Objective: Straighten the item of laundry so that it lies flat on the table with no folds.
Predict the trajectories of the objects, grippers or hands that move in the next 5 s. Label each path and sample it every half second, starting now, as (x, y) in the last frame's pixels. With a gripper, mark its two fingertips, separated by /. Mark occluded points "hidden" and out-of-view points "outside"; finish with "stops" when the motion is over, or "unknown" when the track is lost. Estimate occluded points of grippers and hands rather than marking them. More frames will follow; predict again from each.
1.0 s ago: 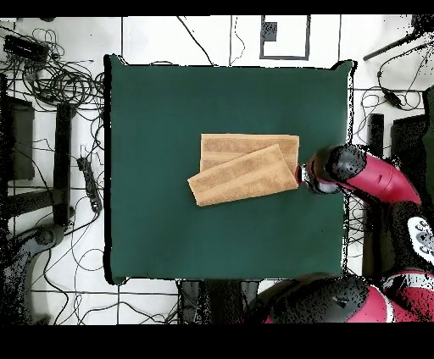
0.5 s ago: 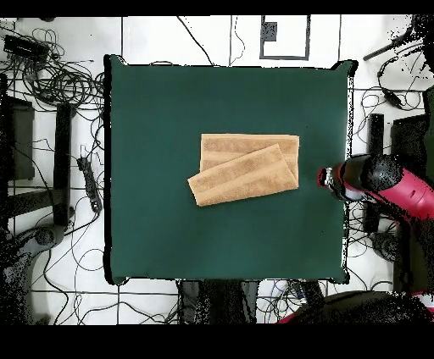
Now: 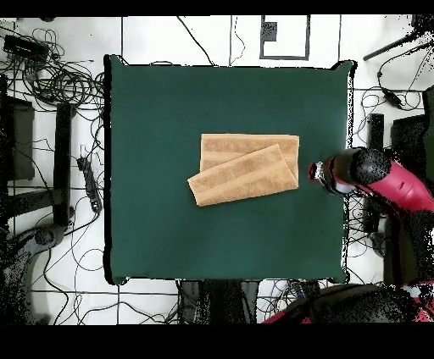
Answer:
gripper: (315, 176)/(315, 176) (292, 168)/(292, 168) (282, 160)/(282, 160) (280, 157)/(280, 157) (289, 169)/(289, 169) (325, 186)/(325, 186) (359, 192)/(359, 192) (336, 162)/(336, 162) (305, 141)/(305, 141) (282, 135)/(282, 135) (269, 133)/(269, 133)

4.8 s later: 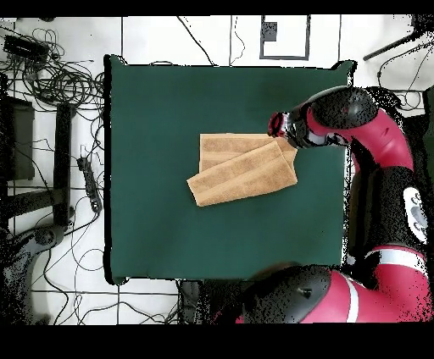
gripper: (274, 133)/(274, 133) (267, 134)/(267, 134) (270, 120)/(270, 120) (268, 102)/(268, 102) (266, 102)/(266, 102) (274, 108)/(274, 108) (286, 117)/(286, 117) (285, 122)/(285, 122) (281, 126)/(281, 126) (280, 135)/(280, 135) (281, 139)/(281, 139)

